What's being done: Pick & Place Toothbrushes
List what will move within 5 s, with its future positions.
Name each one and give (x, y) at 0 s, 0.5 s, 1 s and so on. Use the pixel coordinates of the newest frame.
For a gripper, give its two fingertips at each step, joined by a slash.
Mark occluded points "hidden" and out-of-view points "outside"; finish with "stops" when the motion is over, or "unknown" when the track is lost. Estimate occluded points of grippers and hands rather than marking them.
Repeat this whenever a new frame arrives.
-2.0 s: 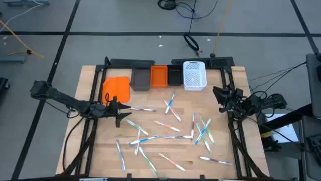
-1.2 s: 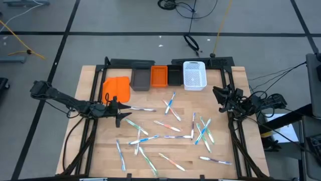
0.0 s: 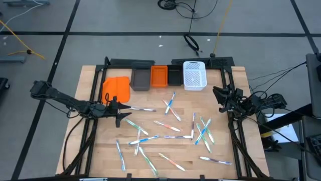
purple wrapped toothbrush: (193, 126) (193, 126) (193, 126) (193, 126) (193, 126) (192, 126) (192, 126) (190, 125) (187, 122) (184, 119) (180, 114)
robot's right gripper: (210, 92)/(210, 90) (210, 92)/(210, 90) (205, 100)/(205, 97) (199, 107)/(200, 105) (197, 116)/(199, 115) (196, 117)/(198, 116) (193, 120)/(196, 116) (190, 120)/(193, 117) (192, 119)/(192, 119) (184, 114)/(184, 114) (177, 106)/(177, 106)

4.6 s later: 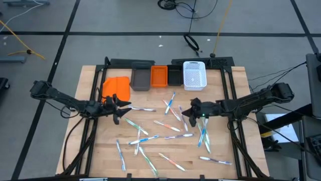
purple wrapped toothbrush: (183, 118) (180, 113) (176, 108) (175, 105) (175, 105) (175, 105) (175, 105) (175, 104) (175, 104) (174, 103) (173, 98)
robot's left gripper: (131, 103)/(132, 109) (136, 103)/(136, 109) (159, 104)/(159, 110) (173, 105)/(173, 111) (176, 104)/(176, 110) (176, 103)/(176, 109) (176, 103)/(176, 109) (176, 105)/(176, 106) (176, 105)/(176, 105) (176, 106)/(176, 106) (174, 98)/(174, 99)
robot's right gripper: (181, 113)/(181, 113) (177, 105)/(177, 105) (176, 102)/(176, 102) (175, 101)/(175, 101) (175, 101)/(175, 101) (175, 101)/(175, 101) (175, 102)/(175, 102) (175, 102)/(175, 102) (175, 103)/(175, 101) (175, 106)/(176, 98) (175, 110)/(176, 101)

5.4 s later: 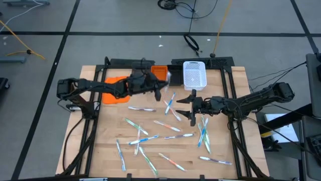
purple wrapped toothbrush: (168, 81) (159, 66) (159, 67) (159, 68) (159, 69) (159, 71) (161, 73) stops
robot's left gripper: (167, 82)/(168, 82) (159, 67)/(159, 67) (159, 66)/(159, 67) (161, 68)/(161, 68) (158, 70)/(158, 70) (157, 70)/(159, 71) (158, 71)/(161, 72) (159, 85)/(160, 88) (149, 104)/(148, 108) (146, 106)/(145, 110) (141, 108)/(141, 112)

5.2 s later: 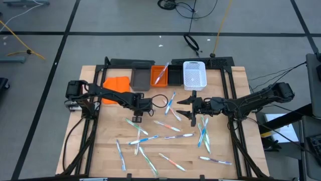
purple wrapped toothbrush: (142, 109) (142, 109) (142, 110) (148, 111) (156, 112) (163, 107) (167, 106) stops
robot's left gripper: (142, 107)/(141, 111) (142, 109)/(142, 110) (142, 110)/(142, 110) (151, 111)/(151, 111) (162, 111)/(162, 111) (168, 107)/(168, 107) (171, 107)/(171, 107) stops
robot's right gripper: (176, 110)/(177, 103) (176, 110)/(177, 103) (176, 110)/(177, 103) (176, 111)/(177, 103) (176, 110)/(177, 103) (175, 109)/(176, 102) (175, 108)/(176, 100) (168, 110)/(168, 101) (168, 108)/(169, 102) (168, 105)/(168, 105) (168, 106)/(168, 106)

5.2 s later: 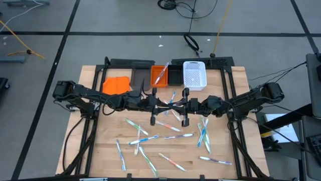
purple wrapped toothbrush: (168, 106) (168, 106) (169, 107) (170, 97) (170, 85) (167, 73) (159, 71) stops
robot's left gripper: (171, 106)/(171, 108) (171, 101)/(171, 110) (169, 102)/(170, 112) (165, 103)/(165, 114) stops
robot's right gripper: (168, 106)/(168, 106) (168, 107)/(168, 106) (167, 107)/(167, 106) (167, 95)/(167, 95) (171, 76)/(171, 75) (164, 65)/(164, 65) (157, 61)/(157, 61) (158, 61)/(158, 61) (158, 62)/(158, 62) (158, 63)/(158, 63) (157, 66)/(157, 65)

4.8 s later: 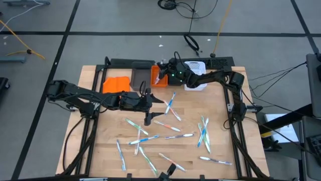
robot's right gripper: (157, 64)/(158, 64) (157, 66)/(157, 65) (156, 66)/(157, 65) (155, 63)/(159, 61) (158, 57)/(163, 54) (159, 70)/(163, 65) (161, 91)/(164, 85) (168, 105)/(168, 99) (168, 113)/(167, 107) (167, 114)/(166, 108) (166, 116)/(165, 110)

